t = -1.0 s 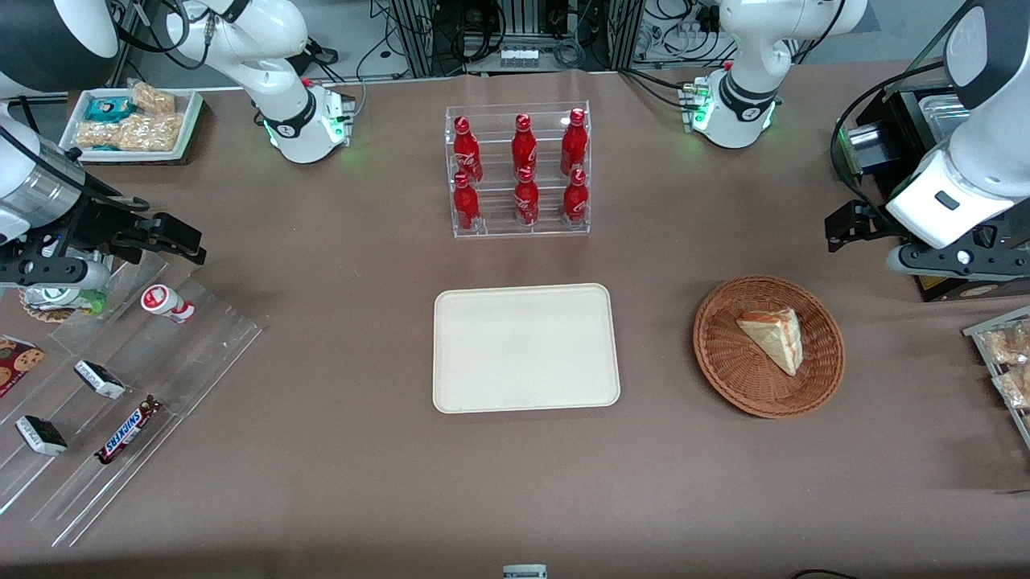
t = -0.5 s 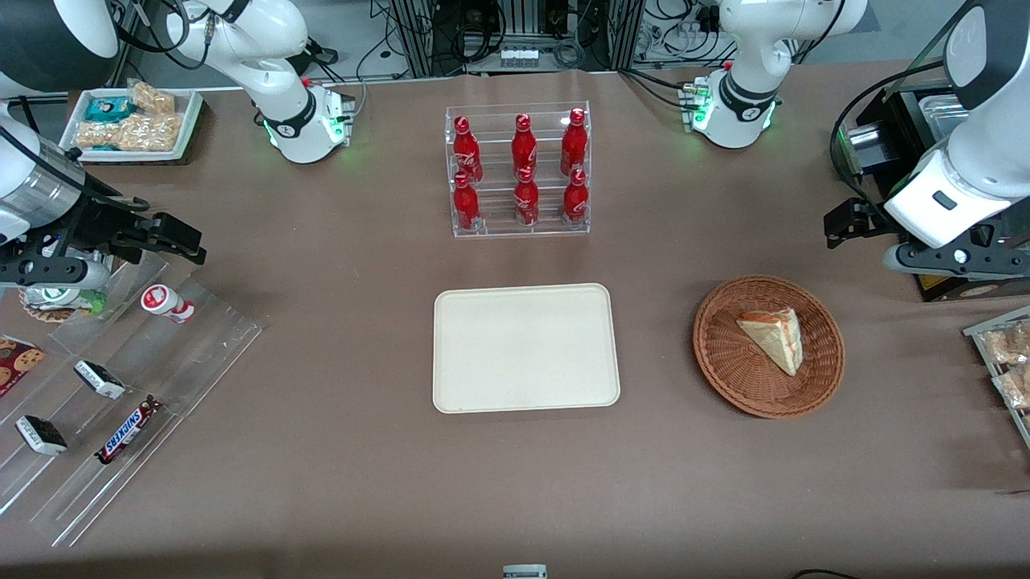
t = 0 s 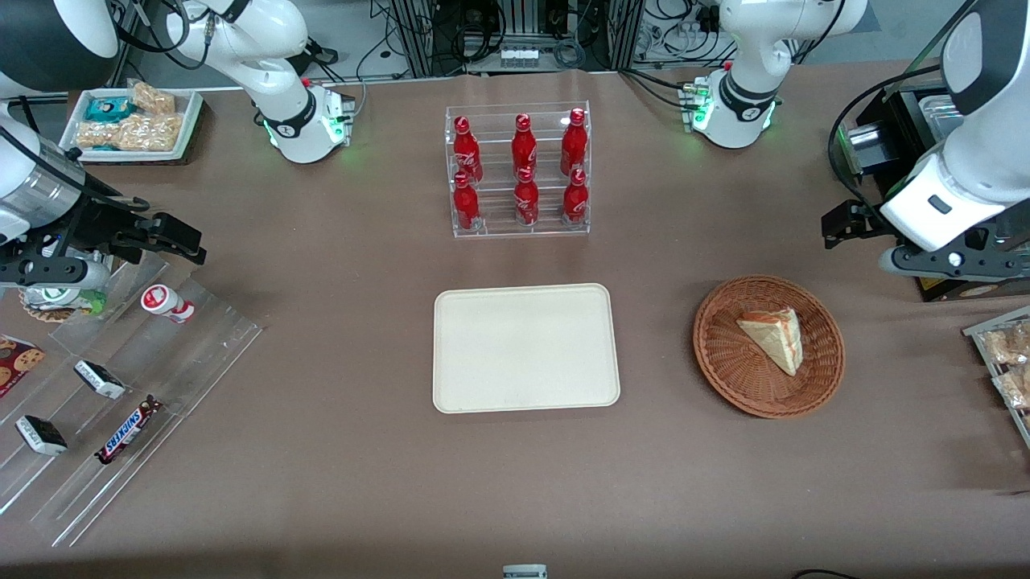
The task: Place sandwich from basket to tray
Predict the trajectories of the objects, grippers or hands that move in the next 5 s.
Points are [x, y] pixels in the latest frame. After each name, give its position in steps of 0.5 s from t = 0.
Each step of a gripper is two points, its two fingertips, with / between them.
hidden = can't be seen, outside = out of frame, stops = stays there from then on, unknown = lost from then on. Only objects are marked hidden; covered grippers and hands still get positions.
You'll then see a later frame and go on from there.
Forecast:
triangular sandwich: [776, 338] [776, 338] [776, 338] [776, 338] [776, 338] [776, 342] [702, 341] [613, 338] [525, 336] stops
gripper: [830, 243]/[896, 247] [805, 267]/[863, 271] [778, 301]/[829, 299] [772, 325]/[808, 300] [772, 339]/[798, 314] [777, 337]/[786, 327] [694, 331]/[701, 326] [571, 327]/[578, 325] [525, 318]/[531, 318] [513, 324]/[537, 322] [539, 325]/[589, 316]

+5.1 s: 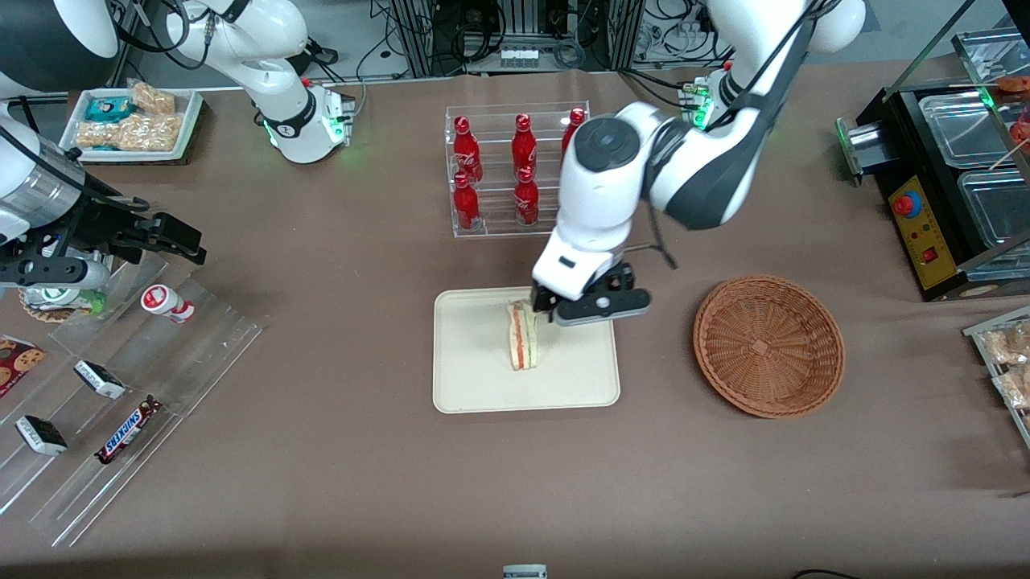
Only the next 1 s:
gripper: [550, 319]/[603, 310] [651, 323]/[704, 307] [763, 296]/[819, 283]

